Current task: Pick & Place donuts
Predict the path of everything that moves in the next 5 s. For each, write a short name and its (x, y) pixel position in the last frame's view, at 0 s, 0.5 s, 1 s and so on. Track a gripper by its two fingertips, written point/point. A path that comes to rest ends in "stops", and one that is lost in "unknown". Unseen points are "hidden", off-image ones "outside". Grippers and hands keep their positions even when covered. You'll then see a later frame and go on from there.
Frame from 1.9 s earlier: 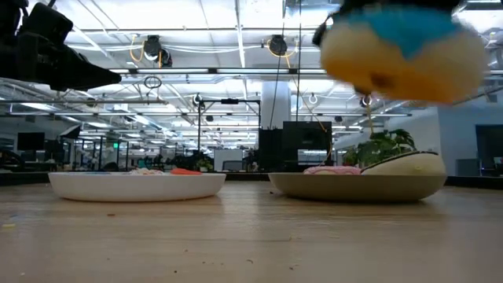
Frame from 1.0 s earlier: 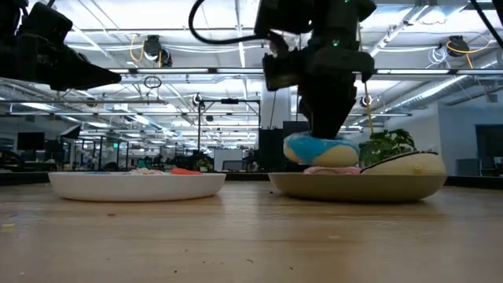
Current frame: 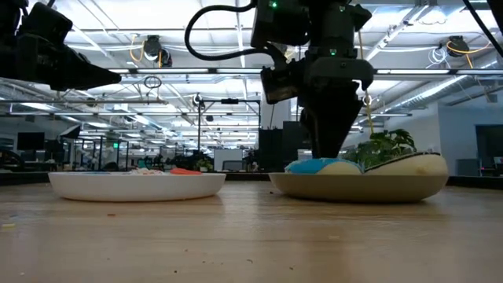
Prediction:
robot's left gripper: (123, 80)/(121, 79) (123, 80)/(121, 79) (124, 80)/(122, 80) (121, 67)/(121, 67) (121, 58)/(121, 58) (123, 61)/(123, 60) (122, 59)/(121, 59) (123, 62)/(123, 62) (125, 66)/(125, 66) stops
robot's right gripper: (322, 183)/(319, 185) (305, 123)/(305, 129) (323, 15)/(323, 16) (375, 51)/(375, 51) (396, 78)/(396, 78) (396, 87)/(396, 87) (396, 73)/(396, 73) (402, 60)/(402, 60) stops

